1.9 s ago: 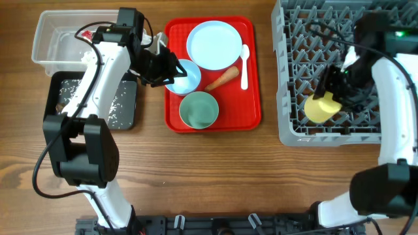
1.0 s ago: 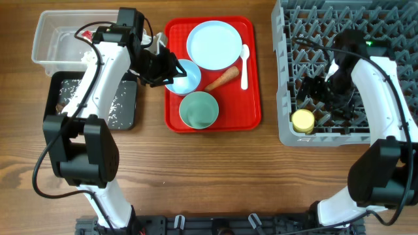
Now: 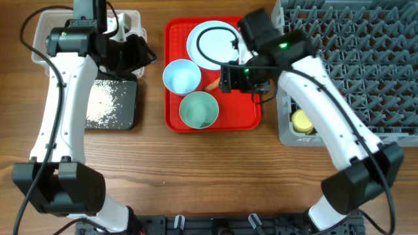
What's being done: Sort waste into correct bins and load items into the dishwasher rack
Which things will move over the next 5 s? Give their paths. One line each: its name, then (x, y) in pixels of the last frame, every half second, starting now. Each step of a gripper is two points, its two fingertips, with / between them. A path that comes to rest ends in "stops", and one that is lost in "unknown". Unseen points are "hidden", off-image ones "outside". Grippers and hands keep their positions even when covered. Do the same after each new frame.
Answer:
green bowl: (199, 110) (199, 110) (202, 111) (270, 42) (317, 7) (328, 7) (326, 16) (321, 27) (308, 37) (298, 40) (298, 40)
robot's left gripper: (140, 64)/(155, 58) (123, 67)/(145, 55) (120, 69)/(148, 53) stops
robot's right gripper: (220, 87)/(243, 88) (214, 117)/(224, 118) (220, 115)/(221, 116) (305, 43)/(305, 43) outside outside (330, 14)/(330, 14) (330, 24)/(331, 24) (300, 32)/(322, 23) (288, 13)/(319, 3) (206, 44)/(231, 43)

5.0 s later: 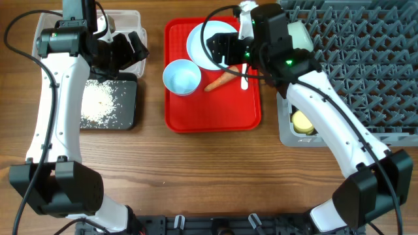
light blue bowl: (182, 77) (182, 77) (183, 78) (184, 79) (210, 51) (332, 14) (349, 47) (350, 32) (369, 20) (362, 29) (372, 29)
robot's right gripper: (206, 44)/(231, 43) (188, 73)/(205, 78) (195, 79)/(205, 82) (200, 83)/(200, 83) (230, 52)/(230, 52) (368, 29)/(368, 30) (361, 51)/(361, 51) (353, 44)/(353, 44) (393, 12)/(393, 12) (375, 21)/(375, 21) (364, 21)/(369, 18)

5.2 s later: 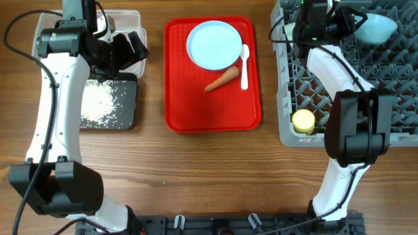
light blue bowl: (376, 29) (376, 31) (376, 30) (376, 30) (376, 30) (376, 30) (376, 30) (370, 32) (371, 26) (368, 3) (371, 11)
robot's right gripper: (358, 21)/(366, 16) (352, 15)/(371, 10) outside (381, 26)/(403, 52) (388, 29)/(403, 49) (380, 34)/(391, 50) (378, 40)/(386, 54) (381, 47)/(381, 48) (394, 40)/(394, 41) outside (375, 14)/(376, 14)

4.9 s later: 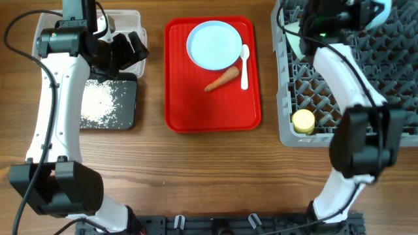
light blue bowl: (374, 9) (359, 17) (345, 25) (343, 27) (348, 26) (338, 40) (330, 48) stops
robot's right gripper: (381, 8)/(382, 8) (369, 19)/(370, 19) (345, 20)/(345, 20) (359, 19)/(359, 19) (360, 21)/(360, 21) (327, 24)/(341, 13) (324, 5)/outside outside (213, 45)/(242, 55) (207, 39)/(238, 48) (215, 52)/(240, 65)

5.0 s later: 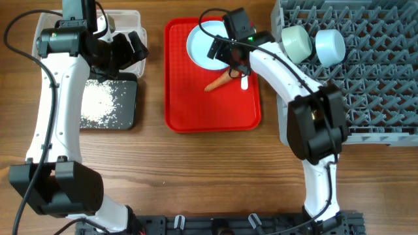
light blue plate: (214, 45) (214, 45) (213, 45) (210, 40) (208, 36) (255, 3) hidden (378, 25) (381, 34) (375, 43) (374, 45)
robot's right gripper: (215, 52)/(240, 65) (223, 52)/(236, 61) (226, 57)/(233, 62) (229, 62)/(229, 62) (231, 48)/(231, 49) outside outside outside outside (401, 28)/(412, 23) (367, 23)/(407, 11)

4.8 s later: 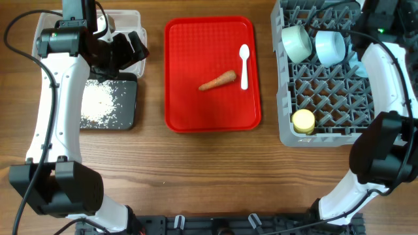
orange carrot: (218, 80) (218, 80) (218, 80) (218, 80) hidden hidden (219, 81) (210, 82) (157, 83) (105, 85) (92, 100)
robot's left gripper: (119, 69)/(147, 53) (119, 69)/(147, 53) (119, 69)/(147, 53) (120, 68)/(148, 52) (199, 55)/(228, 71) (222, 68)/(241, 91) (213, 69)/(232, 87) (222, 80)/(225, 83) (219, 77)/(222, 79) (129, 69)/(134, 69) (81, 103)/(83, 99)
robot's right gripper: (374, 30)/(412, 15) (300, 14)/(343, 4) (225, 46)/(259, 48) (236, 53)/(269, 62) (324, 43)/(358, 62) (323, 57)/(359, 74) (319, 61)/(355, 77) (319, 61)/(355, 77) (319, 62)/(355, 78) (320, 66)/(357, 82) (320, 66)/(357, 83)

